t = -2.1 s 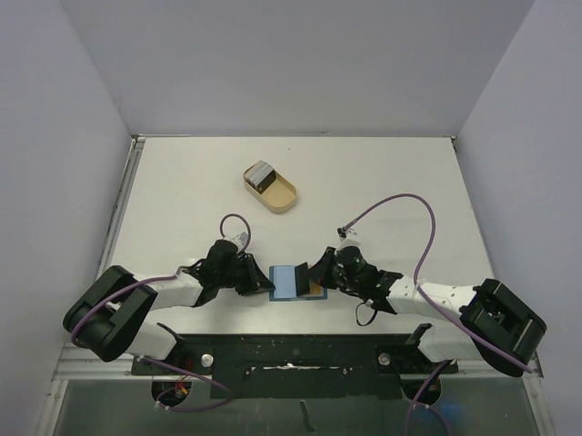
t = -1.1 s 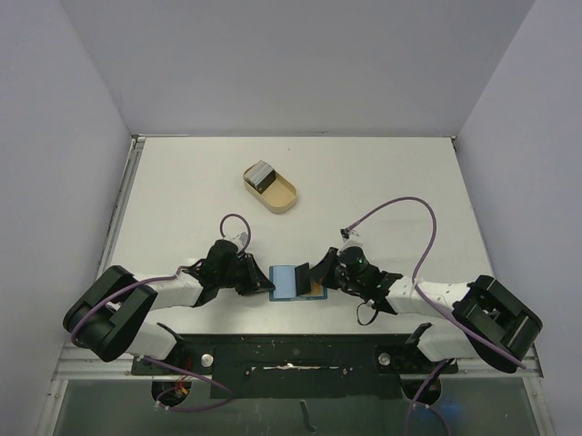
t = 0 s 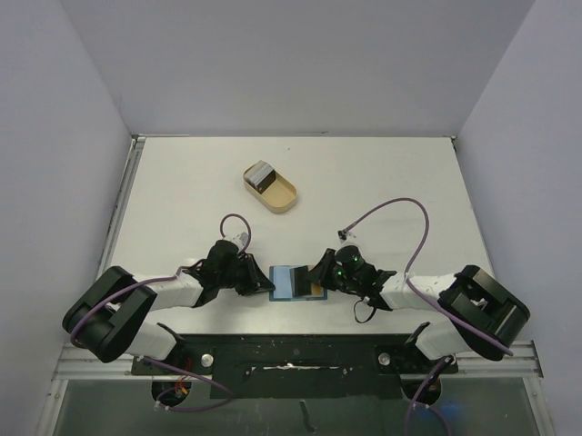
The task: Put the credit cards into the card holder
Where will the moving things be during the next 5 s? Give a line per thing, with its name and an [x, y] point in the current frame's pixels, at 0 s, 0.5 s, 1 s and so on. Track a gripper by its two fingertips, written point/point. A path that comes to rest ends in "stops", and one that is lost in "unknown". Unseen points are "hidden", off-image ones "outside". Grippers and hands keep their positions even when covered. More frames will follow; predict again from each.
blue card holder: [298, 282] [299, 283] [301, 285] [300, 285] [301, 285] [292, 286] [278, 289] [270, 291] [270, 291] [269, 289] [265, 286]
black credit card: [301, 281] [295, 282] [291, 285] [289, 285] [289, 285] [280, 286] [266, 289] [258, 291] [258, 291] [257, 289] [254, 285]
gold credit card: [312, 282] [313, 282] [315, 283] [314, 283] [314, 283] [303, 285] [290, 287] [283, 288] [283, 288] [282, 287] [277, 284]
robot's left gripper: [274, 287]/[274, 287] [276, 290]/[276, 289] [277, 290]/[278, 289] [270, 291]/[276, 288] [268, 288]/[276, 285] [271, 286]/[280, 281] [247, 265]/[253, 261] [241, 275]/[249, 270] [239, 287]/[247, 280] [239, 289]/[247, 283] [234, 282]/[244, 275]
robot's right gripper: [306, 277]/[306, 277] [301, 277]/[301, 277] [295, 282]/[300, 283] [289, 282]/[297, 282] [305, 267]/[320, 266] [304, 280]/[318, 278] [280, 284]/[293, 282] [282, 282]/[292, 272] [295, 293]/[297, 282] [295, 291]/[297, 284] [290, 283]/[291, 282]

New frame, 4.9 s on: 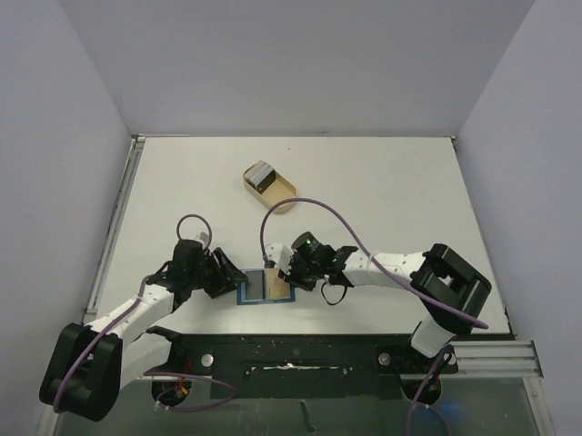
blue card holder: [266, 286] [264, 286] [265, 287] [267, 288] [276, 284] [277, 286] [274, 288] [277, 288] stops
robot's left gripper: [237, 285]/[246, 278] [228, 277]/[238, 269] [232, 280]/[241, 271] [238, 282]/[246, 272] [253, 274]/[258, 263] [269, 271]/[273, 263] [271, 273]/[275, 270] [274, 273]/[278, 271] stops
robot's right gripper: [291, 284]/[292, 282] [291, 282]/[291, 281] [288, 279]/[288, 278] [286, 277]/[287, 277] [288, 277]/[288, 277] [283, 277]/[283, 276] [284, 279]/[284, 278] [289, 282]/[290, 282] [293, 280]/[293, 280] [293, 281]/[296, 279] [294, 278]/[301, 272]

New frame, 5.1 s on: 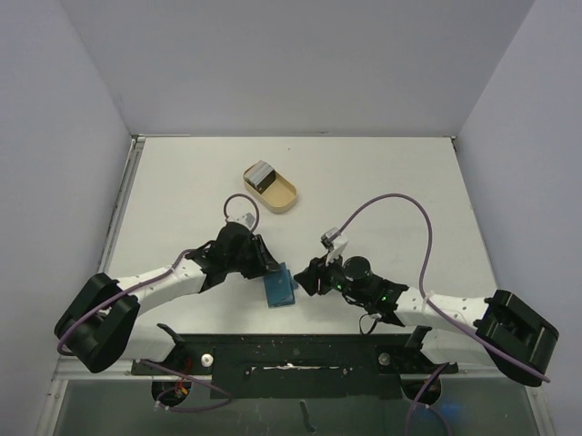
robot's left gripper: [276, 270]/[280, 268] [276, 279]/[280, 277] [277, 279]/[280, 278] [277, 279]/[279, 278] [274, 279]/[278, 277] [258, 285]/[266, 282] [264, 284]/[267, 283] stops
robot's right gripper: [295, 275]/[303, 270] [295, 272]/[304, 270] [292, 276]/[299, 275] [289, 280]/[295, 279] [286, 283]/[290, 283] [287, 283]/[291, 282] [284, 283]/[290, 282] [281, 280]/[287, 279] [280, 278]/[288, 276] [280, 281]/[287, 280] [280, 281]/[285, 281]

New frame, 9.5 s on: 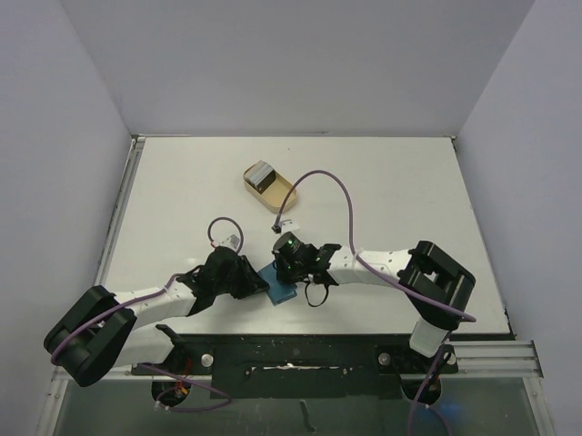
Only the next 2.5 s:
robot's left gripper: [266, 287]/[268, 286] [266, 287]/[269, 285] [266, 284]/[271, 282] [254, 239]/[272, 235] [223, 225]/[244, 223] [222, 239]/[243, 238]
robot's right gripper: [279, 279]/[280, 279] [278, 279]/[281, 278] [288, 281]/[297, 278] [296, 260]/[326, 254] [320, 237]/[352, 237] [322, 239]/[353, 242]

